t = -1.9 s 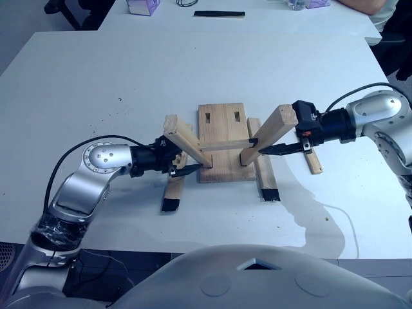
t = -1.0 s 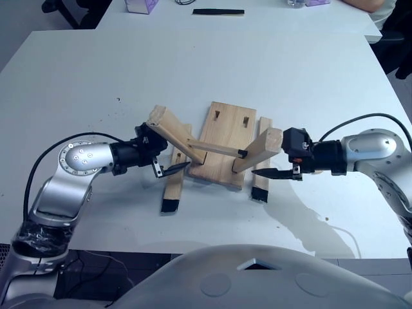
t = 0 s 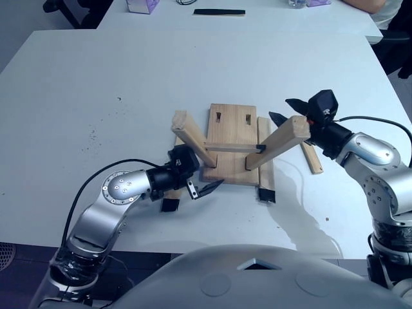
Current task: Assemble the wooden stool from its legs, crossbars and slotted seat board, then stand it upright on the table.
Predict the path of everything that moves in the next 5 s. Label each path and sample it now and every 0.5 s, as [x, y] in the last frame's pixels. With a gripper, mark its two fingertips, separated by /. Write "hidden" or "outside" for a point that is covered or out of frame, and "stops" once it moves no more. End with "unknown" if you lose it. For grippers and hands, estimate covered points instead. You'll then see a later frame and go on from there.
partly assembled wooden stool: [234, 144] [235, 144] [236, 140] [237, 138] [237, 140] [237, 141] [237, 141] [236, 140] [234, 136] [227, 138] [220, 143]
slotted wooden leg with black tip: [177, 167] [177, 167] [177, 167] [177, 167] [177, 167] [174, 165] [161, 162] [149, 162] stops
slotted wooden leg with black tip: [265, 159] [266, 159] [267, 159] [268, 159] [270, 159] [276, 158] [294, 155] [309, 153] [313, 154] stops
short wooden crossbar with black tip: [308, 150] [308, 150] hidden [308, 150] hidden hidden hidden [319, 147] [321, 146] stops
left gripper: [202, 151]/[225, 180] [148, 114]/[183, 131] [153, 77]/[192, 94] [111, 95]/[151, 106] [137, 109]/[170, 124] [153, 123]/[181, 139] [152, 129]/[178, 145] [167, 123]/[190, 143] [207, 119]/[226, 143] [226, 116]/[245, 143] [236, 120]/[255, 152]
right gripper: [285, 100]/[268, 112] [328, 104]/[298, 109] [321, 96]/[286, 99] [362, 101]/[327, 100] [322, 105]/[292, 109] [297, 116]/[272, 126] [300, 129]/[279, 143] [299, 135]/[280, 150] [275, 148]/[258, 165] [261, 148]/[246, 165] [267, 131]/[250, 147]

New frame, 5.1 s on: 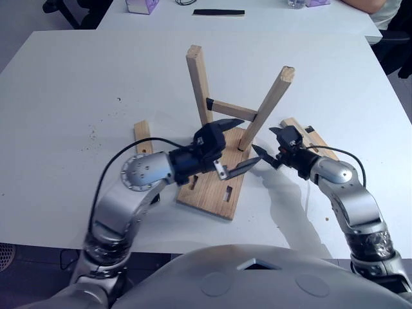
partly assembled wooden stool: [221, 142] [221, 141] [223, 133] stops
short wooden crossbar with black tip: [323, 145] [323, 145] [323, 145] [323, 145] [323, 146] [325, 146] [326, 147] [325, 145] [313, 113] [283, 79] [246, 90]
left gripper: [245, 121]/[262, 158] [160, 125]/[176, 152] [187, 142]/[196, 169] [177, 135]/[192, 159] [173, 132]/[191, 155] [174, 132]/[192, 154] [176, 129]/[195, 152] [173, 119]/[195, 141] [193, 93]/[213, 118] [227, 73]/[245, 102] [253, 74]/[268, 104]
right gripper: [268, 129]/[252, 145] [274, 156]/[259, 176] [263, 134]/[248, 151] [326, 121]/[305, 138] [346, 127]/[325, 143] [337, 144]/[320, 160] [335, 146]/[319, 157] [334, 148]/[322, 154] [326, 120]/[316, 129] [301, 91]/[294, 106] [270, 100]/[262, 118]

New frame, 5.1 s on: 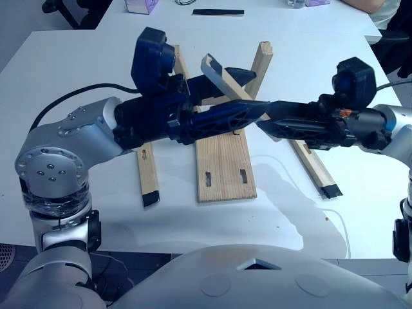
slotted wooden leg with black tip: [146, 162] [146, 162] [146, 162] [146, 162] [146, 162] [147, 163] [148, 164] [148, 164] [148, 165] [147, 165] [159, 163]
short wooden crossbar with black tip: [241, 98] [239, 102] [229, 120] [182, 132] [136, 144] [127, 146] [127, 145] [129, 145] [130, 145] [132, 147] [146, 144]
left gripper: [256, 74]/[270, 104] [253, 91]/[259, 108] [241, 113]/[247, 129] [192, 125]/[197, 139] [143, 138]/[147, 149] [134, 139]/[137, 151] [134, 138]/[138, 150] [135, 138]/[139, 150] [137, 139]/[141, 150] [140, 142]/[143, 153] [150, 149]/[156, 162]
right gripper: [265, 105]/[256, 123] [259, 110]/[256, 128] [263, 125]/[262, 143] [276, 131]/[271, 147] [288, 138]/[280, 151] [289, 141]/[281, 153] [288, 143]/[280, 155] [288, 144]/[279, 157] [288, 145]/[279, 158] [288, 145]/[279, 158] [284, 145]/[276, 159]

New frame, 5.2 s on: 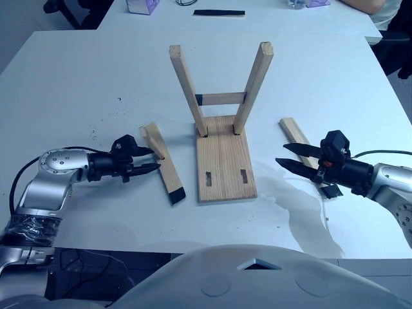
slotted wooden leg with black tip: [164, 163] [164, 163] [164, 163] [164, 163] [164, 163] [164, 163] [164, 163] [164, 163] [148, 162] [143, 161] [142, 161]
short wooden crossbar with black tip: [152, 143] [147, 145] [149, 144] [154, 142] [150, 144] [149, 143] [150, 142] [150, 142] [138, 139] [133, 138] [131, 138]
left gripper: [154, 151]/[161, 165] [145, 130]/[155, 145] [144, 72]/[153, 82] [144, 42]/[156, 54] [145, 42]/[160, 55] [143, 25]/[160, 41] [140, 5]/[158, 23] [178, 156]/[190, 171] [158, 160]/[166, 177] [150, 153]/[162, 171] [145, 155]/[161, 169]
right gripper: [283, 145]/[275, 159] [285, 145]/[277, 158] [285, 145]/[277, 158] [284, 143]/[276, 156] [282, 144]/[275, 157] [282, 144]/[274, 157] [281, 143]/[274, 157] [282, 144]/[275, 156] [281, 148]/[273, 161] [287, 153]/[278, 165] [288, 154]/[278, 166]

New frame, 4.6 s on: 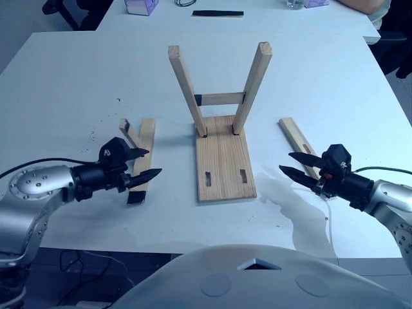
slotted wooden leg with black tip: [142, 161] [142, 161] [143, 161] [143, 160] [137, 136] [173, 107] [270, 71] [268, 89] [264, 102] [260, 110] [294, 94]
short wooden crossbar with black tip: [133, 138] [131, 138] [129, 137] [127, 137] [118, 114] [122, 82] [145, 35] [148, 58] [150, 76] [155, 86] [206, 70]
left gripper: [149, 151]/[162, 169] [144, 156]/[160, 170] [138, 161]/[159, 170] [132, 166]/[157, 170] [125, 143]/[148, 144] [145, 120]/[166, 130] [207, 98]/[226, 135] [210, 110]/[228, 144] [212, 120]/[227, 151] [212, 126]/[228, 156] [192, 122]/[203, 150]
right gripper: [288, 154]/[279, 166] [287, 154]/[278, 166] [286, 153]/[277, 166] [285, 153]/[276, 166] [286, 149]/[277, 162] [282, 129]/[272, 148] [270, 87]/[257, 120] [252, 93]/[243, 135] [235, 100]/[229, 144] [232, 111]/[226, 145] [263, 98]/[257, 125]

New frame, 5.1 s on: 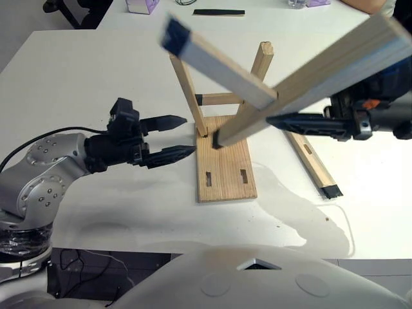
slotted wooden leg with black tip: [303, 90] [288, 130] [277, 156] [273, 156] [268, 157] [268, 163] stops
slotted wooden leg with black tip: [309, 157] [309, 157] [309, 157] [309, 157] [309, 157] [309, 157] [309, 157] [309, 157] [312, 149] [320, 108] [294, 70]
short wooden crossbar with black tip: [219, 65] [227, 119] [230, 156] [225, 158] [223, 159] [223, 164] stops
left gripper: [187, 120]/[196, 148] [176, 124]/[186, 148] [169, 125]/[181, 147] [171, 123]/[182, 144] [173, 123]/[184, 145] [169, 125]/[182, 145] [149, 132]/[167, 147] [153, 126]/[170, 141] [154, 108]/[173, 124] [157, 51]/[185, 71] [208, 30]/[242, 64]
right gripper: [270, 94]/[265, 120] [271, 129]/[265, 151] [269, 154]/[263, 173] [265, 155]/[259, 174] [264, 153]/[258, 174] [284, 156]/[275, 181] [329, 148]/[309, 161] [325, 157]/[307, 166] [327, 157]/[308, 164] [340, 126]/[319, 132] [323, 90]/[307, 115]

